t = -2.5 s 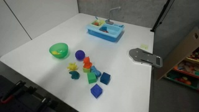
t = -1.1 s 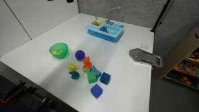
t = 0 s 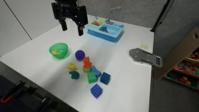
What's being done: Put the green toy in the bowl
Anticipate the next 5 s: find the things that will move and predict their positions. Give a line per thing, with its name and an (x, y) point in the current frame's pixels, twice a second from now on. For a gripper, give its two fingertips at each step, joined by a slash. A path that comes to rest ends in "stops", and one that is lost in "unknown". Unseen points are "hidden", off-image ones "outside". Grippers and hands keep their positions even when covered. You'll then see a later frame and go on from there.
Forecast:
gripper: (80, 36)/(66, 31) (81, 41)/(67, 37) (81, 55)/(67, 49) (81, 64)/(67, 58) (80, 71)/(68, 66) (81, 71)/(68, 68) (79, 71)/(67, 68) (79, 73)/(67, 72) (77, 77)/(67, 76) (74, 76)/(71, 76) (70, 73)/(68, 72)

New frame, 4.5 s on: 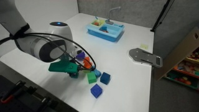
dark green toy animal: (74, 74) (74, 74) (74, 74) (74, 74) (74, 74) (72, 71) (69, 63) (65, 54) (62, 49) (60, 44) (59, 45)
gripper: (74, 76)/(71, 76) (70, 73)/(69, 73) (74, 71)/(65, 71) (78, 71)/(65, 71) (78, 74)/(68, 74) (76, 72)/(69, 72) (72, 60)/(66, 61) (68, 53)/(62, 53) (67, 52)/(61, 52) (63, 45)/(57, 46) (61, 44)/(56, 46)

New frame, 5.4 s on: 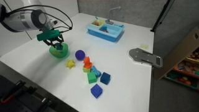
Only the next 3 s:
dark green toy animal: (58, 46) (61, 50) stops
gripper: (61, 46)/(56, 48) (63, 41)/(52, 44) (65, 33)/(54, 35) (67, 32)/(55, 32) (62, 34)/(49, 31) (45, 28)/(30, 24) (30, 12)/(16, 8)

